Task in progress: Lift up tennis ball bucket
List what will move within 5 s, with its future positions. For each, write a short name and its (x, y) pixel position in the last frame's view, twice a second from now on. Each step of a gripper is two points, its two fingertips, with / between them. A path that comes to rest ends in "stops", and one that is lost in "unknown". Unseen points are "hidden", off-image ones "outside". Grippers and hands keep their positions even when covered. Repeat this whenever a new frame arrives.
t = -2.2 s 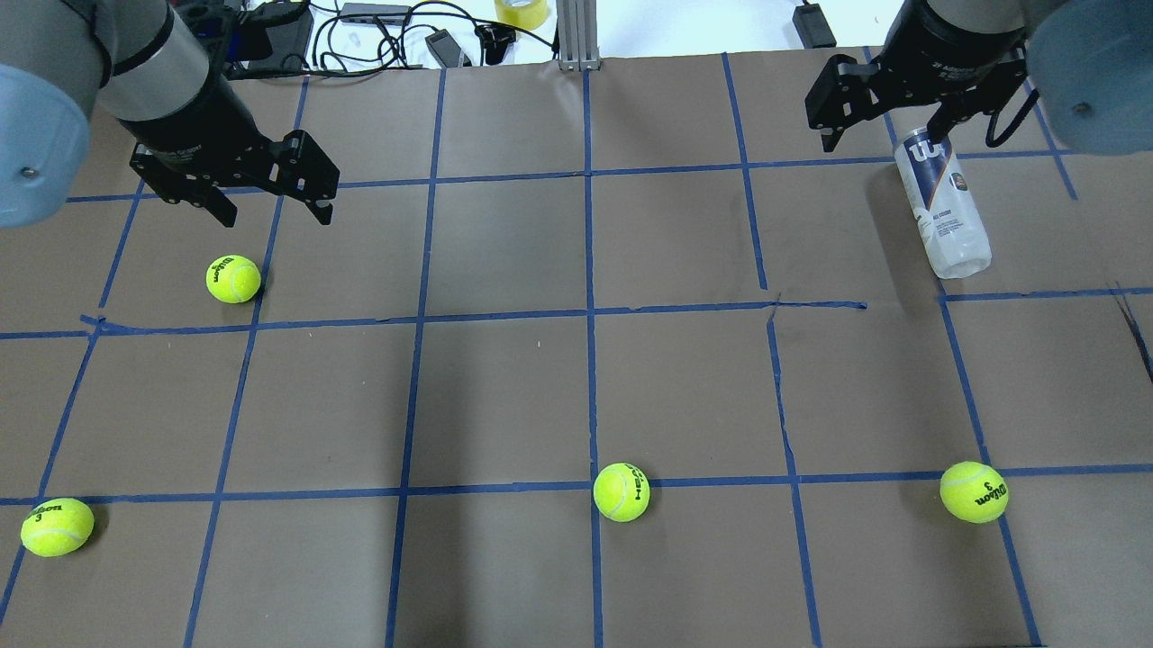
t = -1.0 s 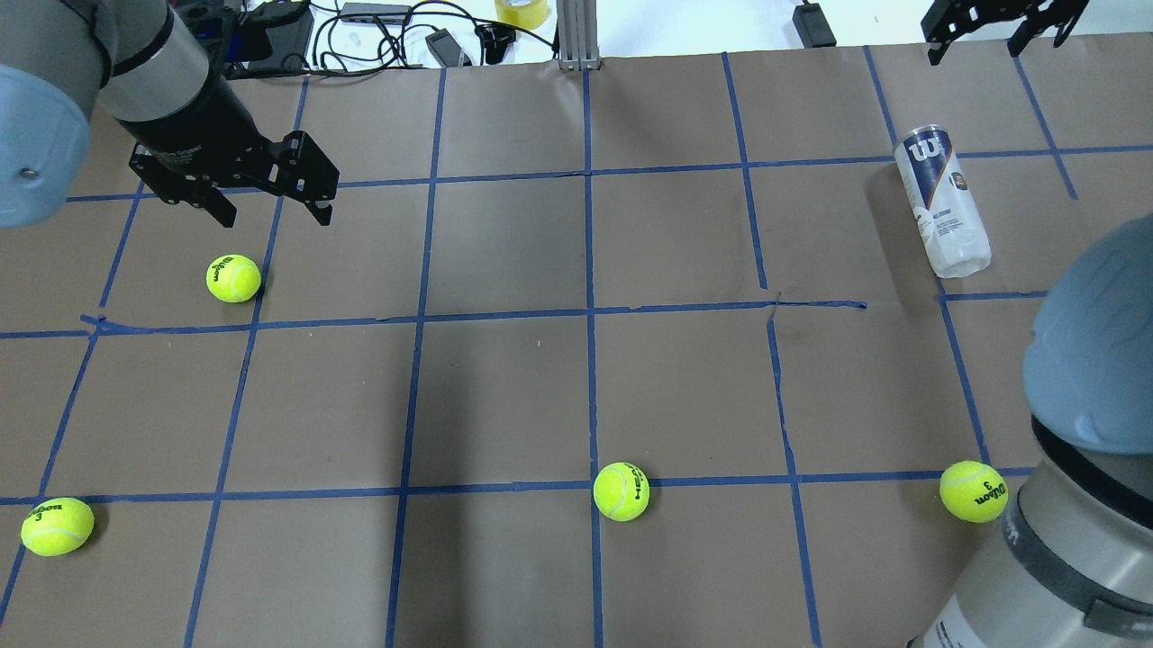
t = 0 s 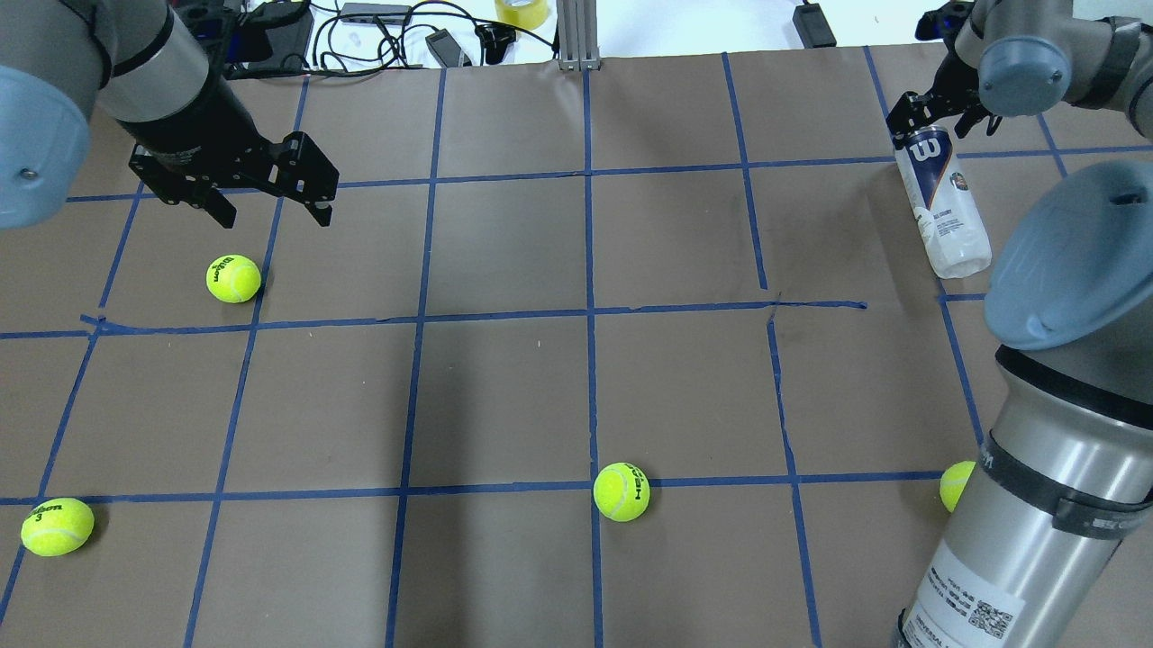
white and blue tennis ball can: (942, 202) (942, 202) (944, 202) (846, 201) (721, 200) (620, 203) (578, 216) (565, 234) (562, 248) (560, 257) (560, 278)
robot's left gripper: (237, 222)/(325, 219) (236, 223)/(323, 221) (235, 223)/(323, 221) (235, 223)/(323, 221) (231, 221)/(319, 218) (203, 204)/(292, 204) (191, 196)/(280, 195) (190, 198)/(280, 197) (187, 200)/(277, 199) (245, 197)/(324, 189) (358, 187)/(417, 167)
robot's right gripper: (900, 141)/(958, 131) (896, 149)/(954, 142) (896, 153)/(947, 151) (844, 117)/(895, 106) (649, 144)/(690, 112) (531, 206)/(546, 157) (492, 243)/(494, 193) (498, 268)/(500, 220) (506, 239)/(519, 178) (649, 165)/(683, 108) (757, 125)/(827, 83)

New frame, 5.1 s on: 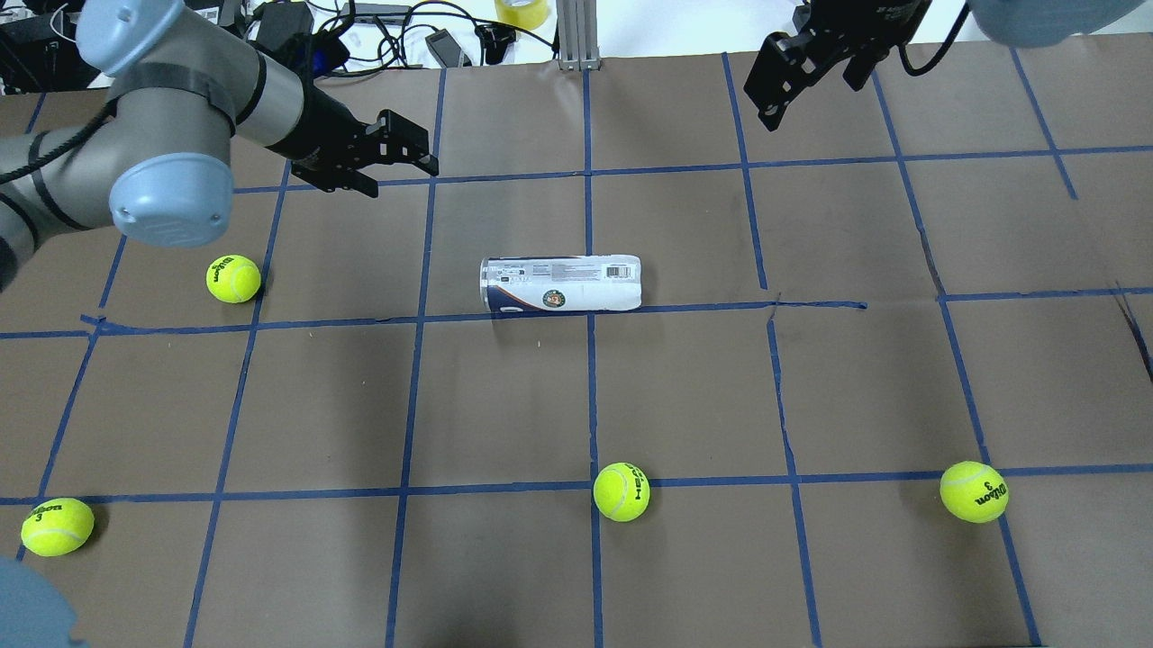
white and blue tennis ball can: (560, 283) (560, 283) (560, 277) (560, 275) (546, 260) (481, 208) (464, 178) (463, 167) (471, 174) stops
robot's left gripper: (377, 190)/(432, 169) (436, 236)/(483, 212) (472, 264)/(517, 240) (492, 274)/(535, 249) (501, 243)/(519, 231) (460, 146)/(465, 142) (439, 94)/(444, 94) (472, 114)/(476, 114) (487, 133)/(509, 132) (473, 127)/(526, 125) (400, 88)/(482, 84)
robot's right gripper: (769, 121)/(847, 85) (813, 112)/(906, 98) (828, 98)/(929, 94) (808, 102)/(910, 105) (803, 106)/(904, 109) (802, 103)/(904, 105) (807, 100)/(908, 103) (807, 107)/(908, 110) (808, 107)/(908, 110) (804, 93)/(903, 96) (808, 86)/(909, 90)

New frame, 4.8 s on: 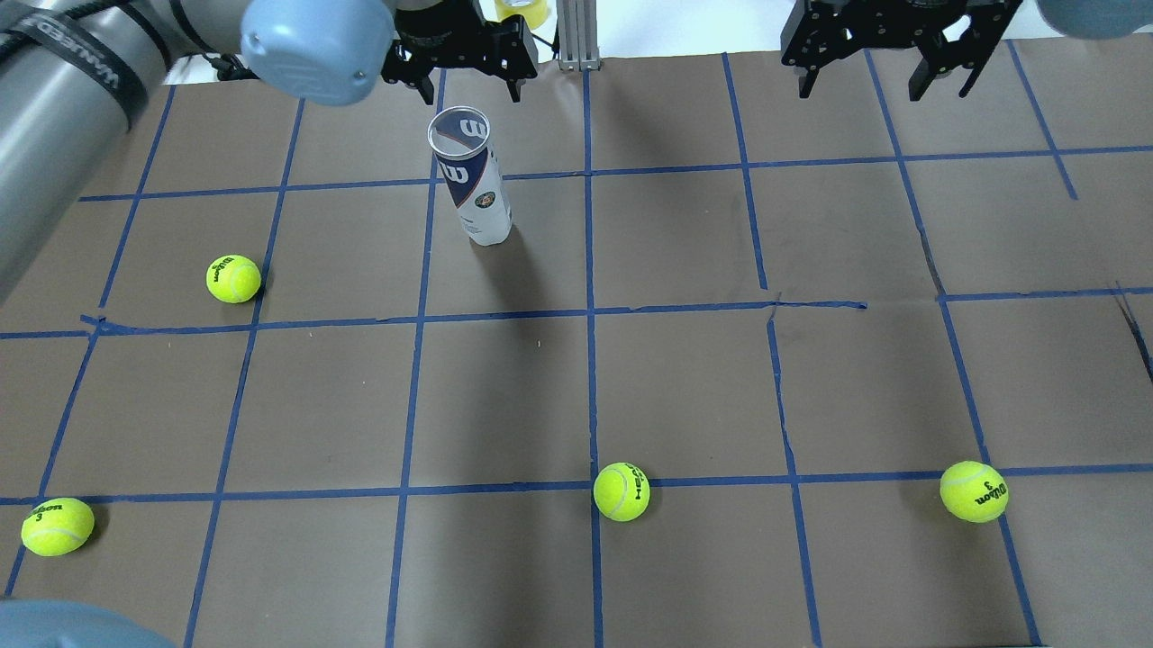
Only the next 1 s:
robot's left gripper: (431, 97)/(510, 94) (342, 88)/(424, 87) (292, 133)/(377, 131)
robot's right gripper: (807, 89)/(908, 92) (805, 77)/(905, 81) (802, 59)/(901, 64)

